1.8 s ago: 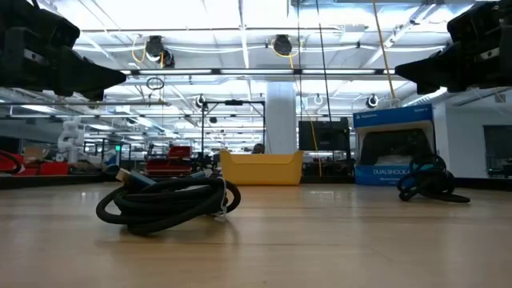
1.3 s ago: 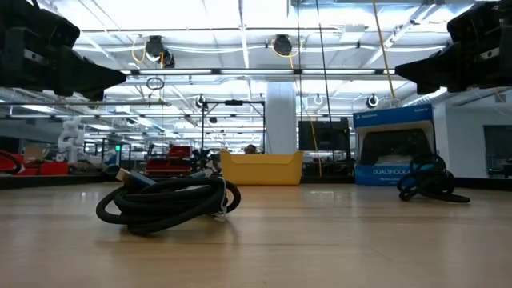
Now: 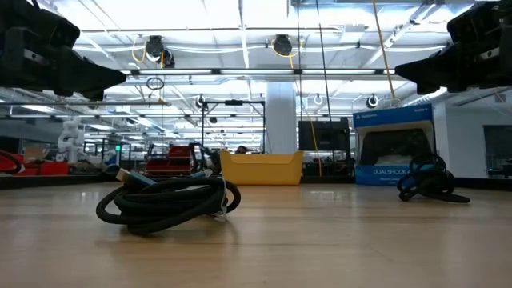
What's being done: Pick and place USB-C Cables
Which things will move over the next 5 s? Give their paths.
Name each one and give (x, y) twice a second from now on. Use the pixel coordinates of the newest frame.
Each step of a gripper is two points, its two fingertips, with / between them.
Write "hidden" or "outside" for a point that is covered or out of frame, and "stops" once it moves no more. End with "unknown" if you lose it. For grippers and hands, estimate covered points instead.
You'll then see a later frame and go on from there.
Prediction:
robot's left gripper: (124, 77)/(122, 76) (124, 77)/(122, 76) (124, 77)/(122, 76) (121, 54)/(120, 53) outside outside outside outside outside outside outside
robot's right gripper: (397, 90)/(397, 90) (397, 90)/(397, 90) (397, 90)/(397, 90) (397, 89)/(397, 89) (396, 87)/(396, 87) (395, 88)/(395, 88) (395, 88)/(395, 88) (394, 54)/(394, 54) outside outside outside

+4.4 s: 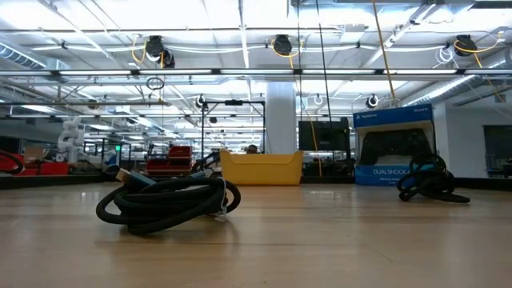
thick black coiled cable: (168, 203) (168, 203) (168, 203) (168, 203) (168, 203) (168, 203) (168, 203) (168, 203) (168, 203) (174, 202) (189, 195)
robot's left gripper: outside outside outside outside (168, 1)/outside (158, 111)/(95, 98) (176, 177)/(119, 193) (161, 201)/(99, 220) (160, 207)/(104, 225) (155, 212)/(142, 217) (168, 198)/(158, 202)
robot's right gripper: outside outside outside outside (349, 0)/(349, 0) outside outside outside outside outside outside

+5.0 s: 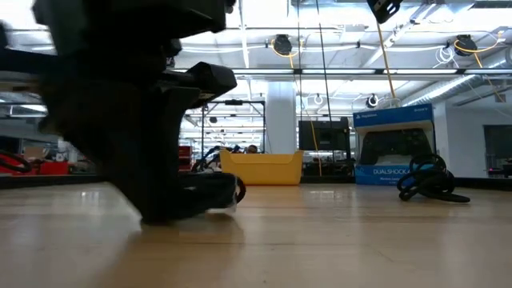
thick black coiled cable: (189, 195) (227, 91) (238, 20) (230, 2) (218, 1) hidden hidden (166, 2) (168, 4) (180, 7) (210, 22)
robot's left gripper: (168, 198)/(158, 202) (223, 90)/(217, 91) outside outside outside outside outside outside outside outside (225, 2)/(226, 1)
robot's right gripper: outside outside outside (359, 2)/(359, 2) outside outside outside outside outside (365, 2)/(365, 2) (360, 18)/(360, 18)

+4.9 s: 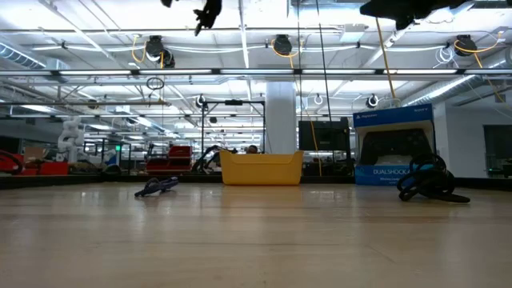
thick black coiled cable: (208, 14) (217, 58) (227, 102) (237, 139) (246, 152) hidden hidden hidden hidden hidden hidden
robot's left gripper: outside (234, 31)/(236, 30) (240, 95)/(241, 95) (243, 142)/(244, 143) (252, 153)/(253, 154) (254, 165)/(255, 165) (252, 169)/(253, 170) (253, 165)/(257, 167) (252, 86)/(255, 85) (226, 24)/(226, 22) (194, 31)/(194, 29)
robot's right gripper: (360, 16)/(360, 16) (361, 20)/(361, 20) (363, 28)/(363, 28) (365, 34)/(365, 34) (365, 34)/(365, 34) (365, 34)/(365, 34) (365, 34)/(365, 34) (364, 33)/(364, 33) (365, 36)/(365, 36) (373, 61)/(373, 61) (411, 127)/(405, 129)

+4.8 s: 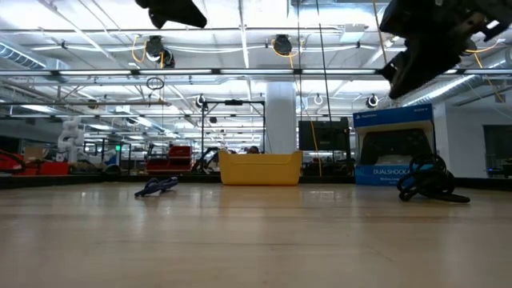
thin black bundled cable: (430, 180) (430, 180) (430, 180) (430, 180) (430, 179) (430, 178) (389, 121) (342, 71) (295, 51) (274, 61) (269, 96)
robot's left gripper: (205, 25)/(205, 24) (185, 29)/(185, 27) (185, 19)/(184, 17) (186, 19)/(185, 17) (187, 17)/(186, 15) (187, 17)/(186, 15) (188, 16)/(187, 14) (193, 8)/(192, 6) (188, 19)/(187, 17) stops
robot's right gripper: (389, 103)/(388, 104) (445, 164)/(427, 166) (439, 183)/(408, 180) (442, 195)/(415, 191) (431, 193)/(420, 191) (420, 187)/(418, 186) (384, 137)/(382, 137) (324, 60)/(323, 60) (281, 47)/(281, 48) (258, 42)/(258, 42) (259, 94)/(260, 95)

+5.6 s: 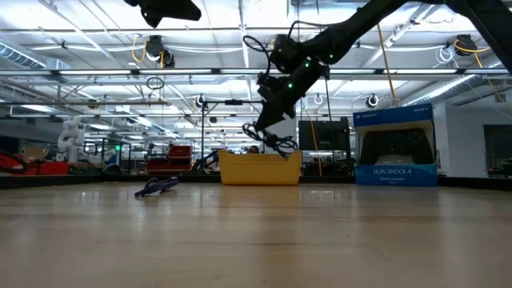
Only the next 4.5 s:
thin black bundled cable: (270, 141) (266, 147) (267, 151) hidden hidden hidden hidden hidden hidden hidden
robot's left gripper: (199, 17)/(199, 16) (200, 19)/(199, 18) (200, 19)/(199, 18) (200, 19)/(200, 17) (200, 19)/(199, 18) (191, 30)/(191, 29) (152, 93)/(153, 92) (145, 154)/(151, 152) (148, 183)/(164, 182) (152, 193)/(164, 193)
robot's right gripper: (257, 134)/(257, 134) (254, 143)/(255, 143) (257, 148)/(258, 148) (258, 153)/(260, 153) (257, 130)/(260, 131) (287, 93)/(288, 97) (328, 77)/(329, 80) (339, 72)/(341, 75) stops

